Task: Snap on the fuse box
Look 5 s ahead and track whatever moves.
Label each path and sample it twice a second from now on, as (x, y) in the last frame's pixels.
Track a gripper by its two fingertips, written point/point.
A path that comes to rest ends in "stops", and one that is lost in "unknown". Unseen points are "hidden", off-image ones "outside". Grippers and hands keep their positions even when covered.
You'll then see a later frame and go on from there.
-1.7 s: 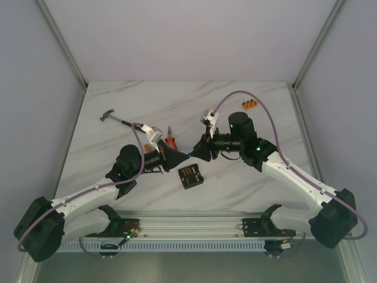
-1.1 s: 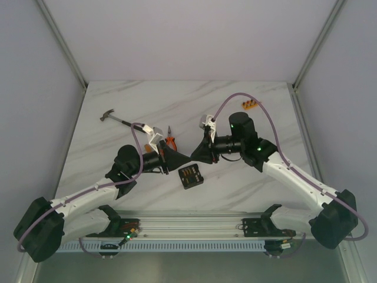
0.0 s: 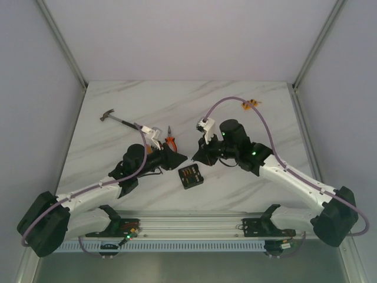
robot's left gripper: (183, 155)/(187, 157) (173, 169)/(180, 168) (176, 177)/(181, 174) (178, 179)/(182, 177) (180, 179)/(183, 178) (182, 179)/(185, 178) (182, 179)/(184, 178) (182, 179)/(184, 178) (182, 178)/(183, 177) (180, 179)/(182, 178) (179, 180)/(182, 178)
robot's right gripper: (193, 157)/(194, 157) (196, 171)/(197, 171) (196, 174)/(196, 173) (194, 177)/(194, 177) stops

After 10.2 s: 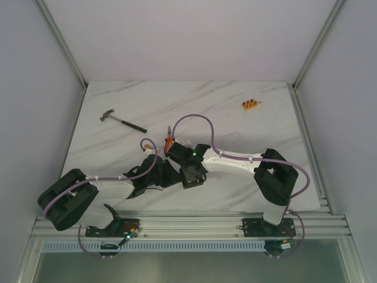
black fuse box base: (191, 176) (191, 176) (191, 176) (191, 176) (191, 176) (191, 176) (194, 174) (197, 169) (198, 162) stops
clear plastic fuse box cover: (233, 140) (233, 140) (233, 140) (233, 140) (233, 140) (233, 140) (233, 140) (233, 140) (233, 140) (229, 141) (223, 141)
robot's left gripper: (181, 180)/(184, 178) (181, 180)/(184, 178) (181, 180)/(184, 178) (181, 180)/(184, 178) (181, 180)/(184, 178) (181, 180)/(184, 178) (182, 179)/(184, 178) (193, 170)/(195, 168) (183, 165)/(190, 161) (172, 168)/(181, 164) (171, 167)/(180, 163)
robot's right gripper: (194, 181)/(194, 181) (193, 179)/(194, 179) (192, 174)/(194, 174) (192, 177)/(193, 177) (193, 178)/(193, 178) (192, 176)/(192, 176) (196, 178)/(198, 177) (221, 147)/(235, 147) (234, 137)/(248, 139) (228, 138)/(236, 139) (225, 141)/(229, 142)

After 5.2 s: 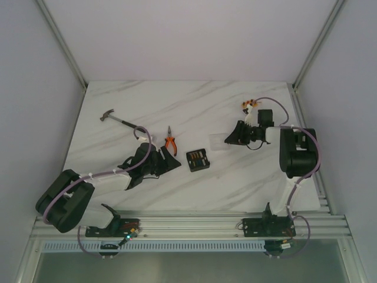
clear plastic fuse box cover: (220, 141) (210, 147) (201, 153) (196, 158) (196, 158) (197, 158) (197, 159) (196, 160) (194, 162) stops
small blue fuse: (199, 163) (199, 163) (199, 163) (199, 163) (199, 163) (199, 163) (198, 163) (197, 164) (194, 166) stops
robot's left gripper: (171, 168)/(180, 164) (171, 167)/(180, 162) (171, 165)/(180, 161) (173, 163)/(181, 158) (179, 163)/(186, 160) (182, 164)/(188, 162) (183, 165)/(189, 162) (184, 165)/(190, 162) (183, 167)/(188, 164) (180, 168)/(187, 165) (183, 173)/(188, 170)
robot's right gripper: (225, 141)/(227, 142) (225, 138)/(226, 138) (209, 144)/(209, 144) (201, 154)/(201, 154) (205, 154)/(205, 154) (205, 157)/(208, 158) (205, 158)/(210, 159) (203, 161)/(207, 161) (199, 163)/(203, 163) (199, 162)/(205, 163) (200, 168)/(202, 168)

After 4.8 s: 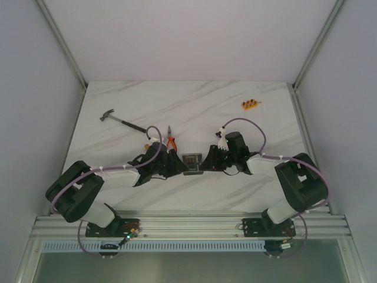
black fuse box base: (193, 164) (190, 163) (191, 164) (190, 164) (188, 163) (193, 162) (202, 159) (203, 157) (203, 157) (203, 156) (199, 153)
clear plastic fuse box cover: (192, 163) (190, 163) (191, 163) (190, 163) (188, 162) (193, 161) (202, 158) (203, 157) (203, 156) (203, 155) (199, 152)
robot's left gripper: (181, 172)/(188, 169) (183, 173)/(188, 171) (185, 175)/(197, 172) (172, 154)/(186, 151) (179, 162)/(191, 159) (185, 168)/(196, 164) (201, 168)/(213, 164) (186, 155)/(196, 153) (188, 157)/(196, 157) (190, 160)/(195, 159) (188, 159)/(193, 158)
robot's right gripper: (200, 168)/(204, 169) (199, 166)/(201, 167) (199, 153)/(209, 153) (202, 170)/(213, 172) (191, 159)/(202, 163) (193, 144)/(206, 147) (210, 156)/(223, 159) (206, 160)/(216, 164) (203, 161)/(212, 165) (204, 161)/(210, 163) (201, 157)/(208, 159)

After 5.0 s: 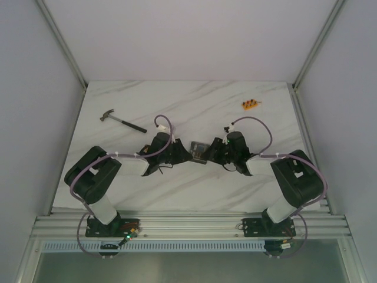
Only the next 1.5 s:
robot's left gripper: (188, 159)/(192, 158) (171, 156)/(185, 153) (110, 147)/(126, 135) (92, 155)/(108, 144)
robot's right gripper: (201, 157)/(207, 159) (212, 156)/(227, 157) (256, 135)/(274, 142) (262, 140)/(281, 146)

